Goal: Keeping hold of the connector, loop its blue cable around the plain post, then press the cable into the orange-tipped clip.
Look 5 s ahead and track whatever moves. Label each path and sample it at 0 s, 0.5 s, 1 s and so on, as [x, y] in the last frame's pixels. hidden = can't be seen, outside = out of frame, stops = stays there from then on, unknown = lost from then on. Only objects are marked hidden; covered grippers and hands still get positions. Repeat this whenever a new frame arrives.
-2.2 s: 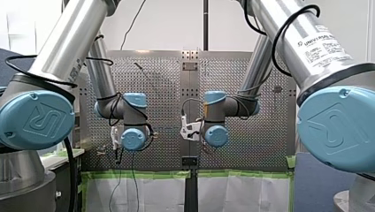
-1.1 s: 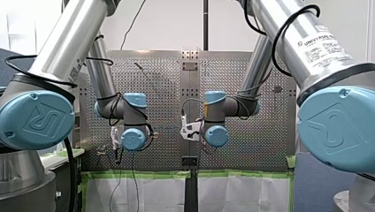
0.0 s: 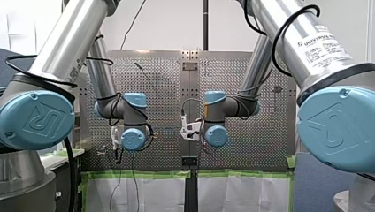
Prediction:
blue cable with connector: [137, 161] [137, 161] [137, 161] [137, 161] [137, 161] [137, 161] [137, 162] [136, 164] [134, 165] [130, 163] [130, 156]
robot's left gripper: [147, 129] [147, 129] [147, 129] [147, 129] [147, 129] [147, 129] [147, 129] [146, 141] [143, 141] [137, 134] [137, 120]
robot's right gripper: [201, 125] [201, 125] [201, 125] [201, 125] [201, 125] [201, 125] [201, 125] [201, 125] [200, 126] [194, 143] [193, 142]

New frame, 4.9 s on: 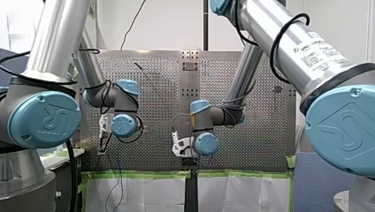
blue cable with connector: [129, 158] [131, 148] [131, 135] [131, 124] [134, 119] [134, 116] [131, 114] [128, 112] [125, 111] [125, 115] [126, 118]
robot's left gripper: [137, 124] [136, 106] [132, 89] [131, 81] [131, 70] [130, 60] [131, 57] [124, 43] [117, 52] [117, 64] [120, 69]
robot's right gripper: [195, 145] [188, 122] [187, 94] [188, 62] [189, 52] [189, 56] [188, 55] [187, 54] [186, 55] [185, 61] [185, 70]

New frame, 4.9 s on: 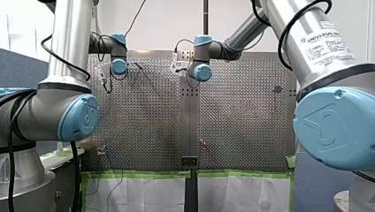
blue cable with connector: [125, 118] [130, 121] [133, 125] [132, 128] [132, 130] [134, 130] [134, 131] [136, 132] [139, 134] stops
robot's left gripper: [120, 68] [119, 72] [124, 86] stops
robot's right gripper: [185, 68] [182, 76] [181, 87] [181, 110] [182, 131] [186, 149] [193, 166] [200, 185] [213, 209] outside outside

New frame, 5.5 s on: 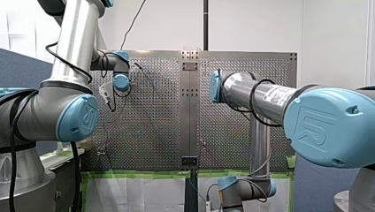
blue cable with connector: [143, 134] [142, 130] [142, 125] [142, 122] [141, 119] [141, 119] [141, 120] stops
robot's left gripper: [123, 87] [123, 87] [123, 87] [123, 87] [122, 87] [123, 87] [125, 88] [125, 93] [124, 98] [123, 111] [122, 111]
robot's right gripper: outside [226, 198] [221, 174] [222, 156] [226, 138] [228, 143] [228, 148] stops

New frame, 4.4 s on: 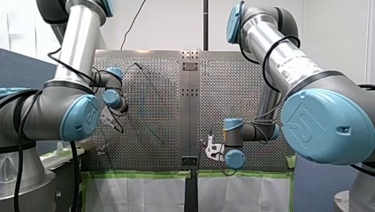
robot's left gripper: [124, 109] [122, 113] [123, 111] [120, 106] [118, 85] [114, 59] [123, 37] [130, 49] [135, 56] [128, 55] [121, 53]

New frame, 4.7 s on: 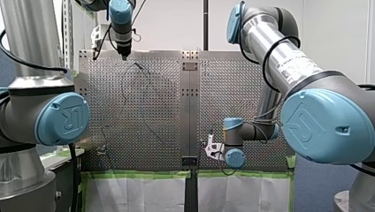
robot's left gripper: [125, 54] [121, 53] [121, 53] [130, 56] [147, 58] [154, 58] [155, 70] [152, 72] [153, 75] [152, 73] [149, 81]

